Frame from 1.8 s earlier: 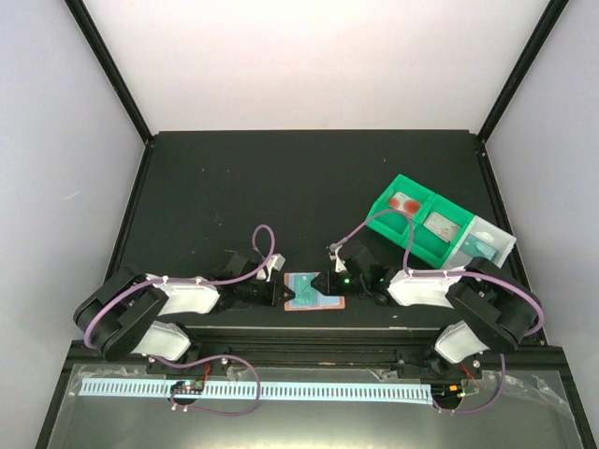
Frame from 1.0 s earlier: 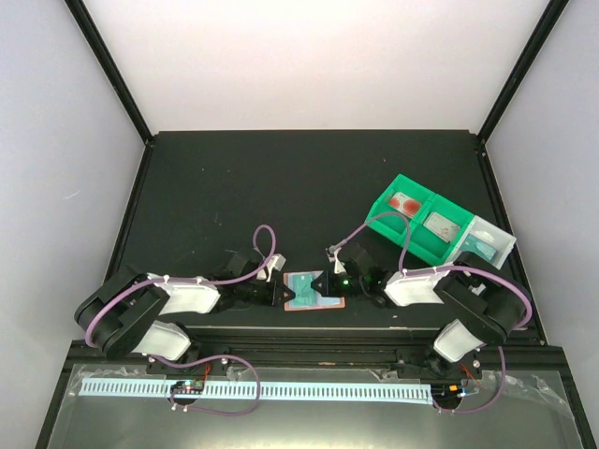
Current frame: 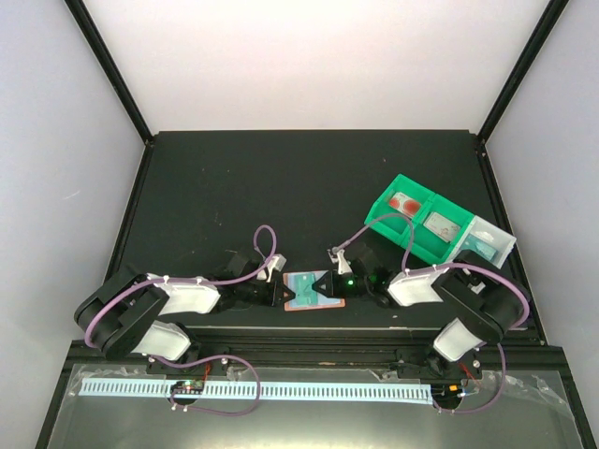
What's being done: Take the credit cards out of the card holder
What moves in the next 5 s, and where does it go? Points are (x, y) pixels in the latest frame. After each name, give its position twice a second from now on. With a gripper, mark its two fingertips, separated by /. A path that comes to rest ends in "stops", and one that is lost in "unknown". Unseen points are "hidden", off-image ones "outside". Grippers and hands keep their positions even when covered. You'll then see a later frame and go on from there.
teal VIP credit card: (305, 289) (307, 288) (313, 287) (318, 281) (318, 288) (315, 298) (316, 296) (316, 282) (316, 263) (316, 244) (336, 233)
left gripper: (296, 296)/(294, 297) (295, 296)/(293, 297) (295, 292)/(294, 294) (301, 285)/(299, 288) (302, 285)/(300, 289) (303, 291)/(301, 294) (304, 290)/(303, 293) (304, 277)/(303, 281) (304, 262)/(302, 266) (303, 247)/(301, 251) (302, 250)/(301, 254)
right gripper: (312, 285)/(314, 288) (315, 285)/(317, 287) (321, 283)/(323, 286) (324, 276)/(326, 279) (325, 282)/(326, 285) (322, 290)/(324, 294) (324, 287)/(325, 291) (325, 278)/(326, 281) (324, 268)/(326, 271) (324, 258)/(326, 261) (343, 249)/(344, 252)

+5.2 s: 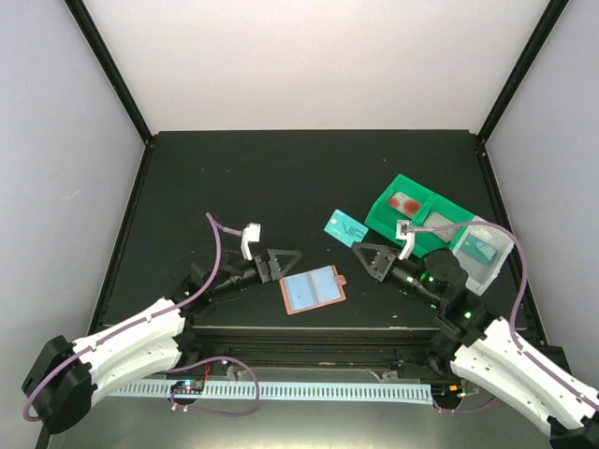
teal VIP credit card: (345, 228) (393, 222) hidden (477, 249) stops
left gripper: (301, 253)/(300, 256) (300, 264)/(297, 270) (302, 278)/(299, 283) (302, 290)/(300, 293) (303, 293)/(301, 296) (306, 289)/(304, 293) (309, 283)/(307, 287) (310, 279)/(308, 283) (311, 275)/(309, 279) (309, 272)/(308, 277) (302, 268)/(299, 275)
right gripper: (352, 244)/(353, 248) (395, 237)/(395, 241) (430, 234)/(432, 238) (459, 235)/(461, 239) (466, 238)/(468, 241) (463, 235)/(467, 240) (463, 231)/(467, 237) (466, 230)/(469, 235) (469, 230)/(472, 236) (474, 233)/(481, 240) (470, 220)/(480, 230)

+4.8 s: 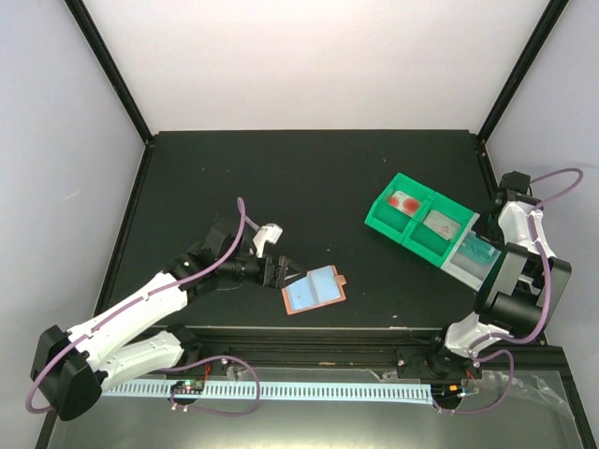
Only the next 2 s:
left gripper: (307, 270)/(305, 276) (293, 265)/(287, 273) (272, 237)/(265, 253) (263, 238)/(255, 257) (259, 244)/(252, 263)
right gripper: (477, 226)/(487, 237) (456, 208)/(467, 217) (393, 187)/(401, 196) (376, 211)/(384, 221) (373, 233)/(383, 245)

